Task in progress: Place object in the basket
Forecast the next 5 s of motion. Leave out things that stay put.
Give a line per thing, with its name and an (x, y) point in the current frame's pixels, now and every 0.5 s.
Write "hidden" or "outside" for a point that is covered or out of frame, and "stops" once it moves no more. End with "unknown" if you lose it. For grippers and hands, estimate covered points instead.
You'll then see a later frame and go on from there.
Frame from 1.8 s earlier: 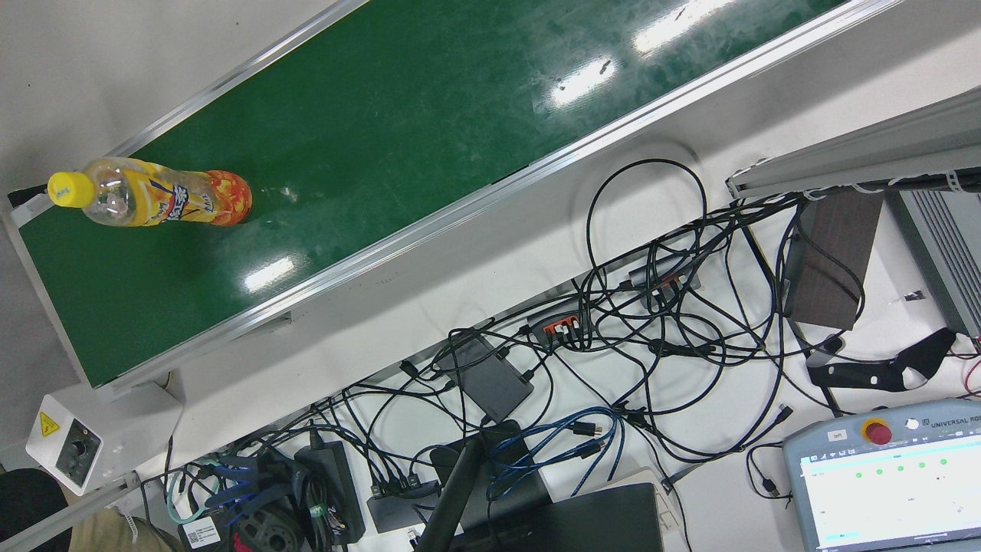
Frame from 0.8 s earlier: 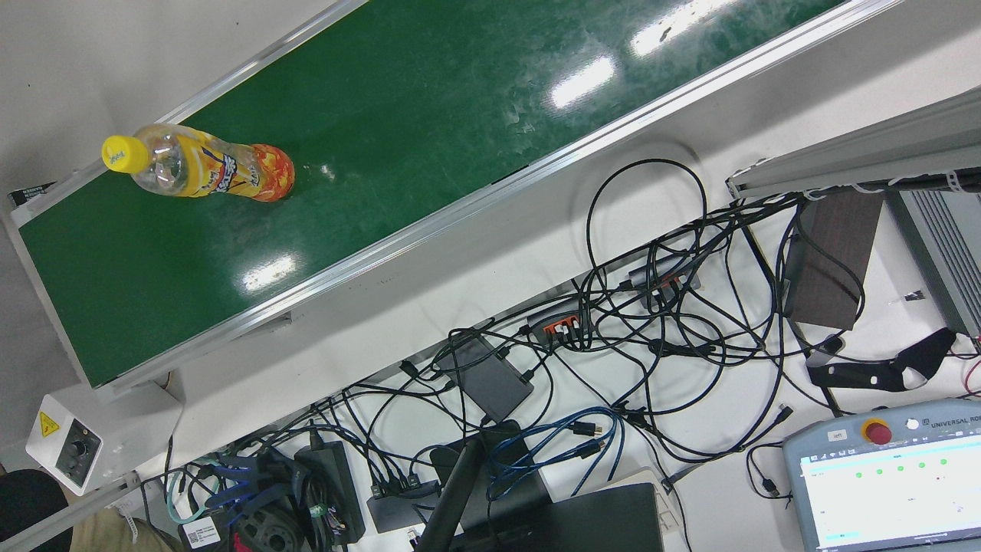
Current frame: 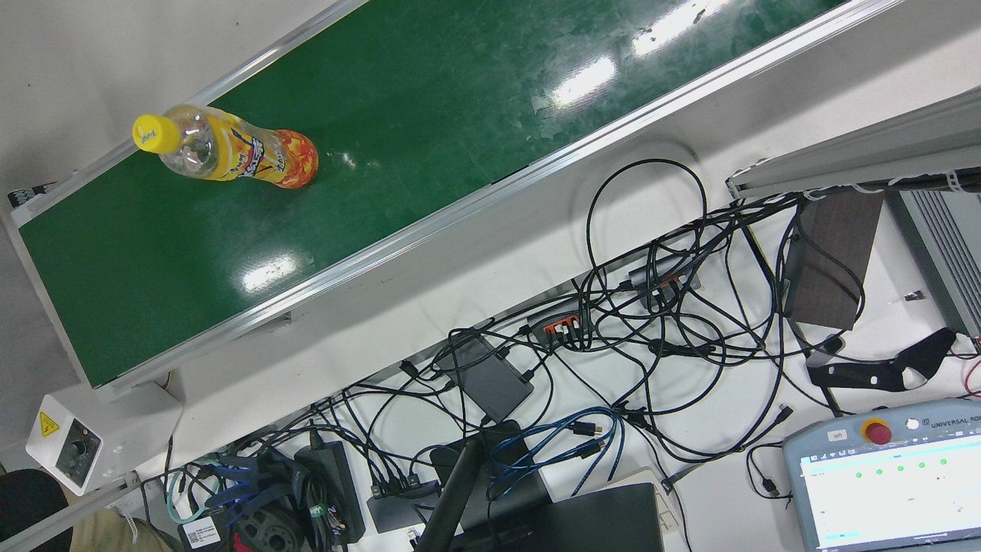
iced tea bottle with yellow cap: (227, 147) (254, 130) (281, 113) (310, 94) (342, 73) (374, 53) (402, 37) (429, 21) (467, 10) (504, 0) (536, 0)

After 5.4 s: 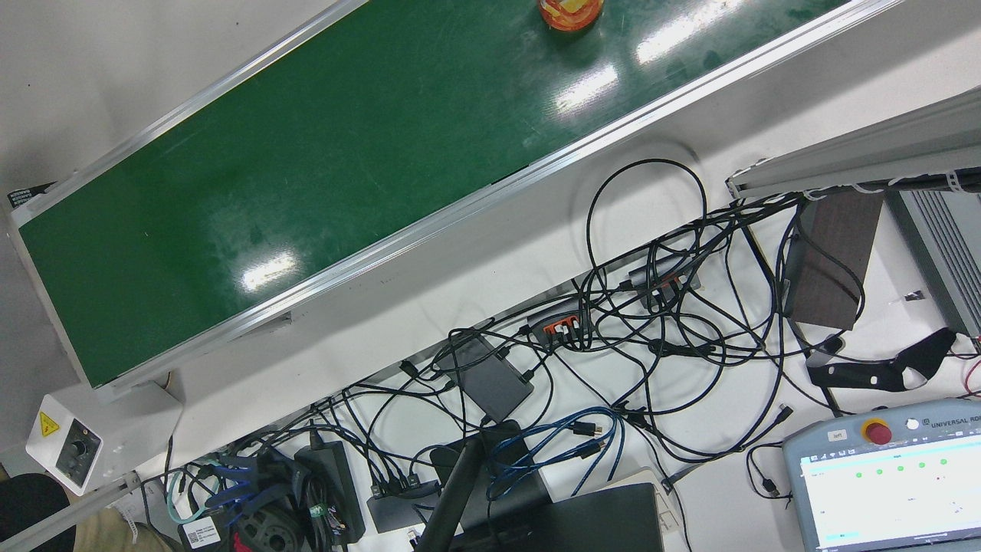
iced tea bottle with yellow cap: (563, 0) (584, 0) (605, 0) hidden hidden hidden hidden hidden hidden hidden hidden

